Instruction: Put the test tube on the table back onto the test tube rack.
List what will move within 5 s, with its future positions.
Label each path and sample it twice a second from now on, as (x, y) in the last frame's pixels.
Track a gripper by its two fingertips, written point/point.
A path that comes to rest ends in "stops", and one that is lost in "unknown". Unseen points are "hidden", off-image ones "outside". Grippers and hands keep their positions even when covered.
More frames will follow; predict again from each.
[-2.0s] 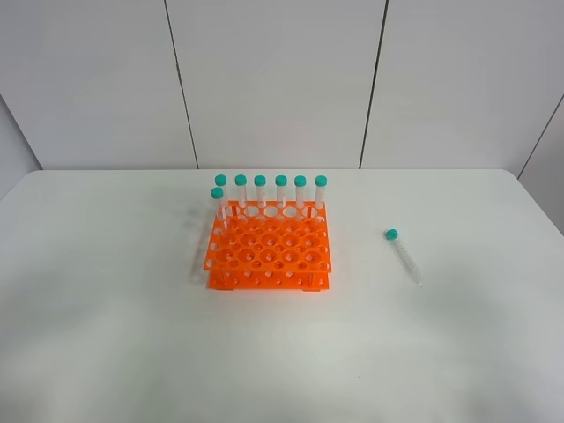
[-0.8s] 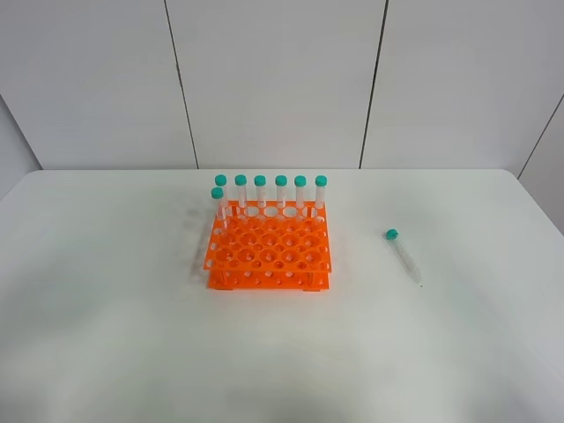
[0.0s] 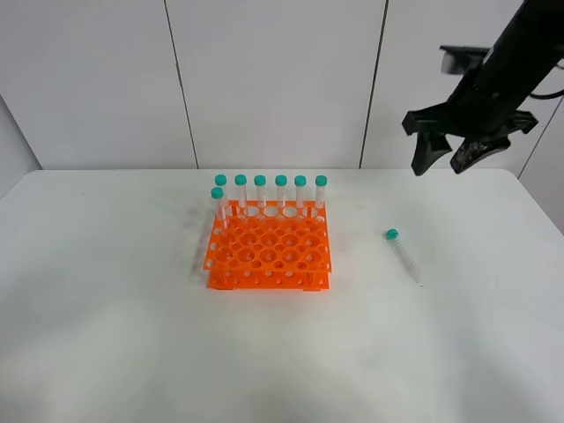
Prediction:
clear test tube with teal cap: (405, 256) (405, 256) (405, 256) (405, 256) (405, 256) (405, 256) (405, 256) (401, 233) (395, 191) (363, 140) (219, 94)
right gripper: (417, 174)/(457, 173) (402, 231)/(438, 228) (396, 250)/(429, 246) (395, 260)/(427, 255) (395, 263)/(427, 259) (395, 268)/(425, 265) (397, 273)/(421, 271) (398, 251)/(413, 249) (391, 209)/(405, 208) (357, 160)/(369, 161) (211, 122)/(224, 125)

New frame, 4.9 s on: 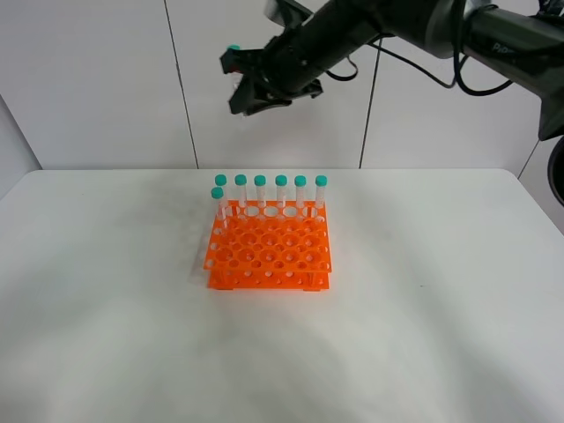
clear test tube with teal cap: (239, 85) (119, 131) (35, 132) (69, 197) (167, 228) (258, 264) (304, 276) (319, 302) (318, 295) (318, 291) (318, 289)
right gripper: (233, 112)/(246, 114) (100, 161)/(113, 169) (8, 177)/(22, 188) (57, 259)/(75, 265) (158, 267)/(176, 259) (250, 284)/(269, 262) (294, 301)/(314, 277) (309, 326)/(328, 301) (308, 320)/(328, 295) (308, 316)/(328, 292) (308, 315)/(328, 291)

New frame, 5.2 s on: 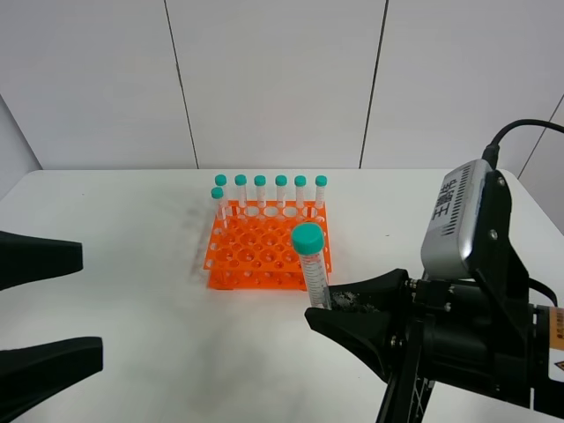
clear test tube with teal cap: (318, 289) (318, 285) (318, 285) (318, 286) (319, 288) (320, 276) (321, 265) (323, 257) (323, 254) (323, 251) (323, 244)
right gripper: (308, 315)/(328, 291) (307, 311)/(328, 287) (307, 311)/(328, 287) (307, 312)/(328, 288) (309, 315)/(329, 290) (309, 304)/(330, 280) (308, 294)/(330, 272) (308, 285)/(331, 265) (308, 284)/(331, 264) (309, 283)/(331, 262) (309, 277)/(332, 257)
left gripper: (81, 256)/(101, 353) (127, 209)/(137, 299) (171, 190)/(174, 269) (246, 211)/(256, 291) (307, 206)/(340, 289) (321, 199)/(357, 271) (322, 179)/(360, 245) (320, 177)/(355, 238) (321, 180)/(349, 230) (327, 186)/(345, 222) (333, 184)/(346, 211)

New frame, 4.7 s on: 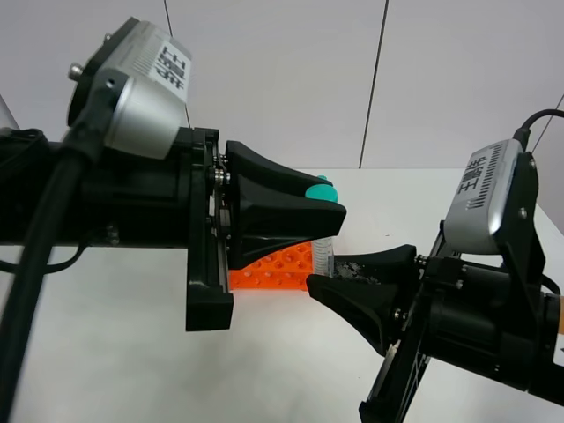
clear test tube with teal cap: (323, 250) (324, 238) (318, 223) stops
right gripper: (309, 282)/(331, 262) (309, 273)/(333, 252) (296, 296)/(333, 247) (303, 324)/(340, 270) (309, 353)/(346, 294) (338, 341)/(378, 295) (410, 285)/(418, 253) (461, 255)/(445, 235) (486, 268)/(473, 248) outside outside
left gripper: (330, 190)/(344, 219) (335, 178)/(348, 206) (327, 167)/(341, 190) stops

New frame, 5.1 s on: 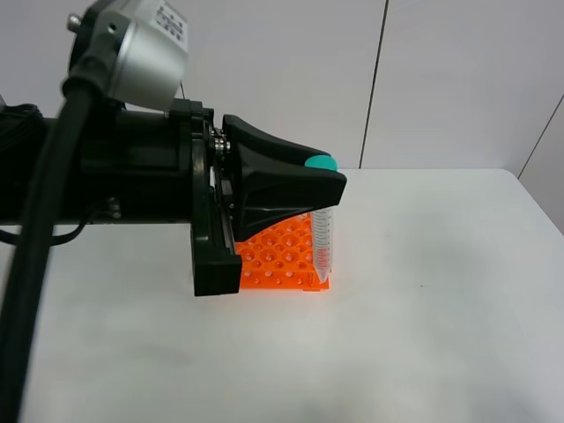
clear test tube with teal cap: (322, 221) (323, 222) (323, 222) (323, 222) (315, 214) (266, 185) (249, 168) (254, 160) (247, 165) (243, 172) (242, 181)
left gripper: (330, 164)/(345, 189) (331, 165)/(346, 190) (331, 166)/(346, 190) (331, 166)/(346, 190) (322, 160)/(337, 182) (265, 139)/(284, 152) (241, 126)/(261, 134) (243, 121)/(262, 127) (235, 132)/(253, 135) (232, 142)/(248, 144) (231, 152)/(247, 153)

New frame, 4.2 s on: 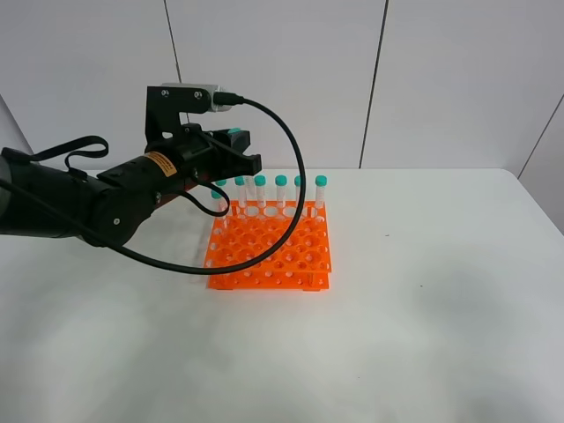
clear test tube with teal cap: (243, 167) (242, 176) (242, 185) (241, 194) (240, 196) (239, 198) (239, 199) (239, 201) (239, 203) (238, 205) (239, 208)
left gripper: (232, 137)/(248, 139) (231, 147)/(248, 148) (231, 156)/(247, 157) (231, 165)/(246, 166) (230, 167)/(245, 168) (229, 169)/(244, 170) (228, 171)/(243, 173) (229, 173)/(244, 175) (229, 175)/(244, 177) (228, 177)/(243, 178) (229, 180)/(244, 181)

